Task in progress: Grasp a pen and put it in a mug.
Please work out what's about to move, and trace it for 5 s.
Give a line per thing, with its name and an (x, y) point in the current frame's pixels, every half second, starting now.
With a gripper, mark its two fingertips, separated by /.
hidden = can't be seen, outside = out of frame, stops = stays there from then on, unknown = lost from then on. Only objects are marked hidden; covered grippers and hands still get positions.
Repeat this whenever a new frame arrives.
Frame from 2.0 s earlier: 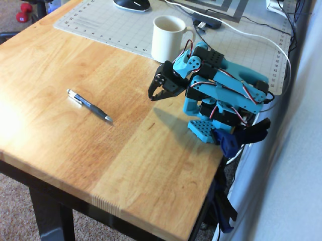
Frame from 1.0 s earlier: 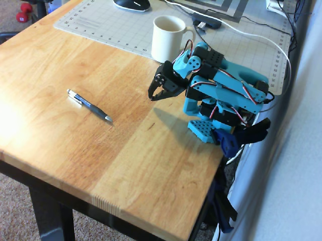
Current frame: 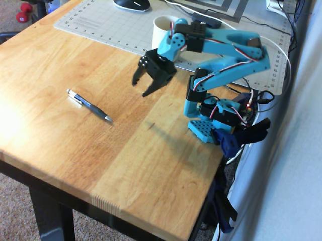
blue and black pen: (90, 105) (90, 105) (90, 105) (90, 105) (89, 106) (86, 109) (84, 110) (86, 108) (91, 102) stops
gripper: (141, 97)/(133, 88) (104, 101)/(105, 89) (80, 105)/(88, 98) (83, 107)/(92, 100) (85, 111)/(92, 105) (85, 111)/(89, 108) (86, 112)/(87, 111) (75, 107)/(76, 107) (74, 105)/(74, 105) (75, 88)/(83, 85) (80, 92)/(87, 88)

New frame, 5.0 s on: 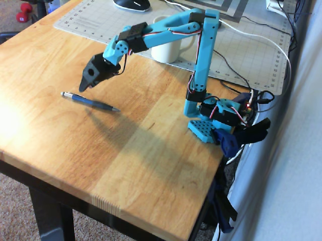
blue and black pen: (91, 102) (91, 102) (89, 104) (75, 80) (78, 39) (104, 11) (128, 1) hidden hidden (164, 3) hidden
gripper: (80, 92)/(87, 88) (82, 105)/(89, 101) (82, 105)/(84, 104) (68, 77)/(70, 76) (73, 29)/(75, 31) (97, 3)/(98, 5) outside outside outside outside outside

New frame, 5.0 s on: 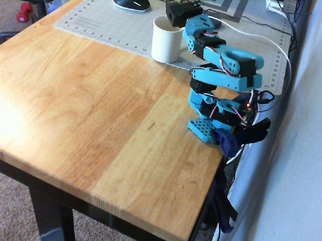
blue and black pen: hidden hidden hidden hidden (163, 14) (162, 29) hidden hidden (162, 29) stops
gripper: outside outside outside outside (160, 4)/(163, 3) (159, 4)/(166, 2) (130, 3)/outside (103, 34)/(104, 31) (113, 72)/(112, 69) (131, 94)/(130, 93) (144, 102)/(144, 102)

